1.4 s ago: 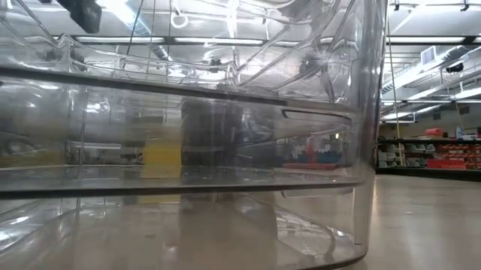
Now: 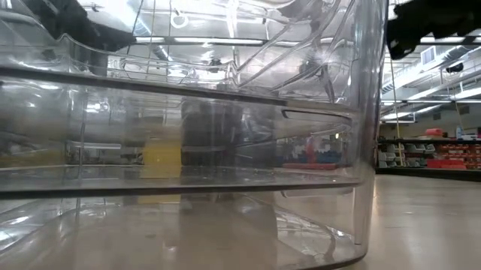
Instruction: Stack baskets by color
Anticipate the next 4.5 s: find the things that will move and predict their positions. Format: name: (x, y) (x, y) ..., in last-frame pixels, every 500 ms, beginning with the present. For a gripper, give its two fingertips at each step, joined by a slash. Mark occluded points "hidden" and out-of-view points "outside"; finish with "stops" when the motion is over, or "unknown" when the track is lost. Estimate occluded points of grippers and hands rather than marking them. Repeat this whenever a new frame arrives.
robot's left gripper: (133, 38)/(133, 37) (142, 57)/(142, 57) (137, 66)/(137, 66) (133, 68)/(133, 67) (134, 69)/(133, 68) (126, 67)/(124, 65) (124, 61)/(123, 58) stops
robot's right gripper: (394, 11)/(376, 26) (372, 40)/(365, 47) (368, 70)/(365, 72) (362, 71)/(361, 73) stops

